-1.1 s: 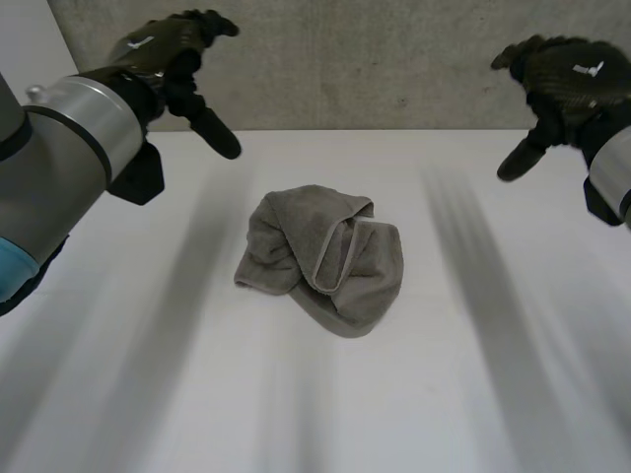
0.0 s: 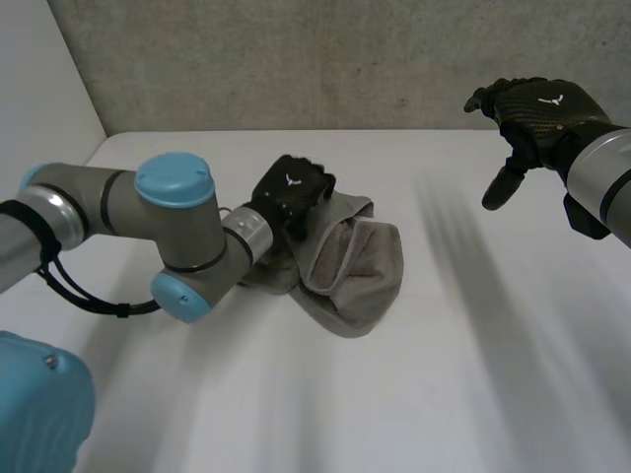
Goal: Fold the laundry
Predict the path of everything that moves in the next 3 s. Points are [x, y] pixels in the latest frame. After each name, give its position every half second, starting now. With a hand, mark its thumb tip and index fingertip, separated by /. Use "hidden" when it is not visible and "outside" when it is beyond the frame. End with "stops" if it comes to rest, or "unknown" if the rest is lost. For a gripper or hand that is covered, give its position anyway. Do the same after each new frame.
gray towel: [325, 255] [288, 268] [253, 289] [246, 299] [239, 285] [222, 248] [205, 211]
left hand: [300, 236]/[328, 193] [216, 283]/[224, 249] [170, 313]/[177, 235] [191, 289]/[206, 219] [182, 243]/[198, 210] [120, 170]/[129, 142] [57, 97]/[59, 73]
right hand: [488, 205]/[466, 109] [435, 269]/[393, 186] [353, 281]/[301, 214] [310, 274]/[270, 233] [304, 284]/[273, 253] [310, 284]/[275, 235] [317, 285]/[277, 217]

